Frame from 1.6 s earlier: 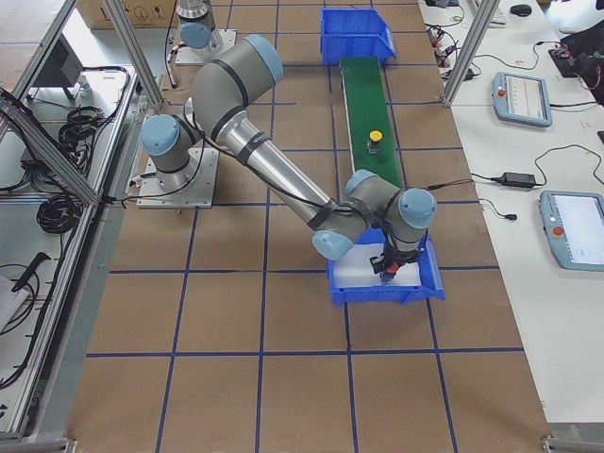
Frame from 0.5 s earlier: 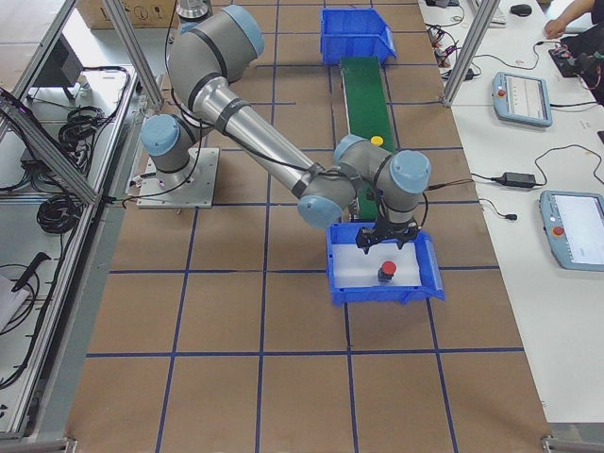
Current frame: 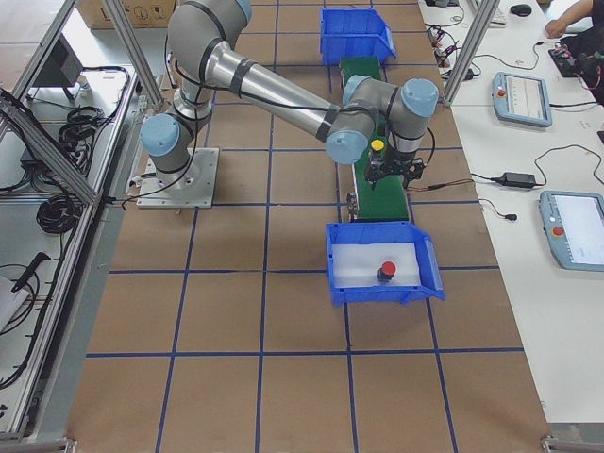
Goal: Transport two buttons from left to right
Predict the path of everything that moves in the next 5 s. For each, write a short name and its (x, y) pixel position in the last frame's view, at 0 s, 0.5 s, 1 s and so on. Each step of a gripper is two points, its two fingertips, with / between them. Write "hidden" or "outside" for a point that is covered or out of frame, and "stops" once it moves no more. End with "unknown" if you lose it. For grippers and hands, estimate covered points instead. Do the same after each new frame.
yellow push button: (377, 150) (377, 153) (377, 157) (377, 160) (378, 162) (380, 169) (383, 187) (383, 208) (371, 243) (369, 253) (367, 255)
robot gripper: (373, 188)/(406, 186) (368, 177)/(400, 177) (364, 167)/(394, 168) (363, 163)/(390, 163) (365, 163)/(389, 163) (369, 170)/(390, 168) (373, 188)/(393, 186) (375, 208)/(394, 207) (364, 244)/(382, 243) (361, 254)/(379, 253) (360, 255)/(377, 254)

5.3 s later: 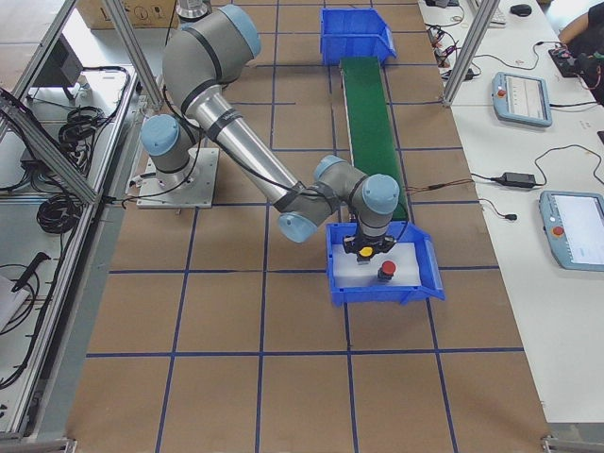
robot gripper: (357, 255)/(375, 254) (352, 238)/(381, 237) (343, 201)/(379, 203) (331, 141)/(366, 149) (332, 109)/(359, 122) (333, 80)/(354, 96) (337, 76)/(349, 77) (342, 71)/(345, 58) (345, 69)/(345, 51) stops

